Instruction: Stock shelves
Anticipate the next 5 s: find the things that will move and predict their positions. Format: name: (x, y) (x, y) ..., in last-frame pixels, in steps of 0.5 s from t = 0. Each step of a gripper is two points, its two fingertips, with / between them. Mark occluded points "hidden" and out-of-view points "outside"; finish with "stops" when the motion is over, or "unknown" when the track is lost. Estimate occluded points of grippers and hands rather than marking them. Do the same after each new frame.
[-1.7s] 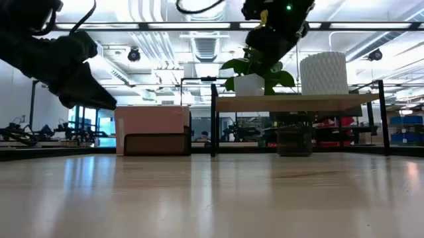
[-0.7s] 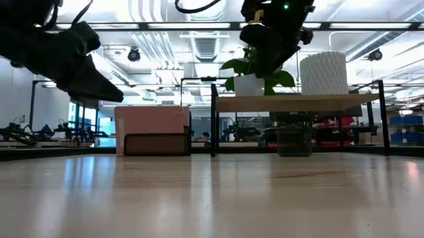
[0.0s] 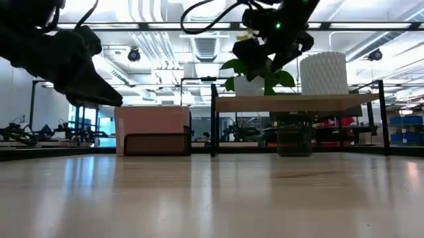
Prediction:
left gripper: (121, 105)/(123, 99) (121, 106)/(123, 99) (122, 107)/(123, 100) (122, 108)/(123, 101) (123, 112)/(124, 105) (125, 115)/(126, 108) stops
right gripper: (249, 81)/(272, 71) (245, 84)/(269, 78) (242, 87)/(267, 85) (238, 90)/(265, 91) (237, 92)/(266, 93) (237, 95)/(266, 95) (236, 94)/(266, 93) (235, 93)/(266, 92) (237, 91)/(263, 91) (235, 86)/(261, 85) (233, 81)/(259, 79)

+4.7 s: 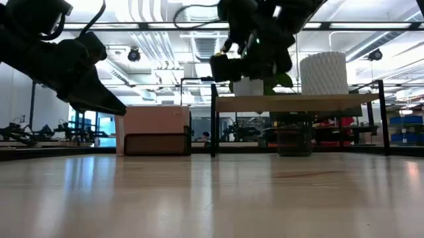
right gripper: (232, 83)/(262, 81) (234, 80)/(257, 78) (236, 78)/(252, 75) (238, 75)/(246, 73) (242, 82)/(248, 78) (248, 86)/(252, 81) (250, 91)/(254, 85) (253, 88)/(257, 83) (255, 86)/(258, 81) (262, 80)/(265, 75) (263, 70)/(267, 67)

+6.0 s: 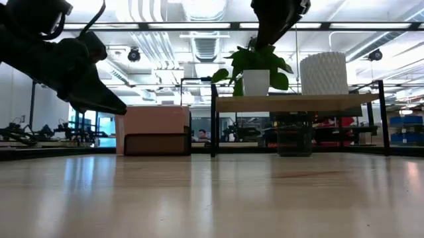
right gripper: (256, 51)/(260, 50) (253, 54)/(264, 51) (251, 58)/(267, 53) (249, 61)/(272, 55) (245, 71)/(274, 66) (246, 83)/(275, 79) (251, 91)/(278, 86) (245, 88)/(275, 87) (244, 97)/(274, 95) (245, 97)/(274, 95) (246, 93)/(274, 91)

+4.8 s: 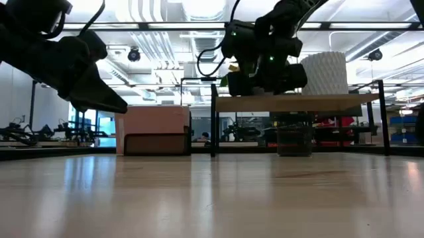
leafy plant in white pot: (258, 76) (256, 63) (253, 46) (246, 21) (246, 4) (230, 10) (204, 50) (188, 77) (190, 94) (193, 111) (195, 118)
right gripper: (246, 97)/(274, 95) (246, 84)/(274, 79) (245, 66)/(273, 58) (239, 38)/(271, 33) (238, 11)/(278, 17) (223, 12)/(283, 32) (195, 69)/(266, 86) (182, 110)/(241, 112) (183, 132)/(234, 127) (184, 155)/(233, 146) (198, 150)/(240, 140)

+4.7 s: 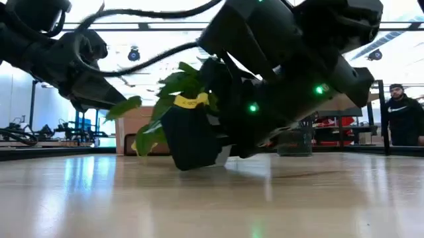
leafy plant in white pot: (193, 117) (195, 118) (197, 119) (197, 120) (197, 120) (197, 120) (197, 120) (200, 121) stops
right gripper: (185, 164)/(232, 154) (207, 141)/(245, 131) (230, 118)/(258, 108) (281, 68)/(300, 65) (310, 58)/(317, 59) (306, 87)/(312, 88) (306, 115)/(313, 113) (305, 122)/(313, 119) (305, 108)/(336, 107) (298, 102)/(340, 109) (293, 106)/(333, 116)

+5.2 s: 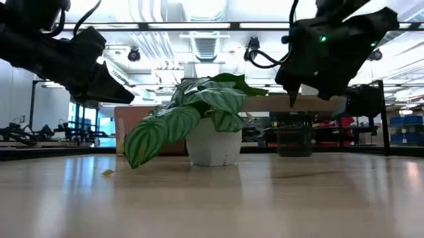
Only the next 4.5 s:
dark glass jar: (294, 135) (294, 135) (294, 135) (293, 135) (293, 136) (292, 137) (286, 138) (280, 138) (279, 138) (270, 138)
right gripper: (291, 108)/(329, 118) (293, 111)/(327, 119) (294, 113)/(325, 119) (294, 115)/(324, 120) (290, 118)/(321, 120) (285, 123)/(317, 121) (281, 133)/(311, 128) (275, 136)/(304, 132) (272, 143)/(304, 140) (262, 144)/(290, 142)

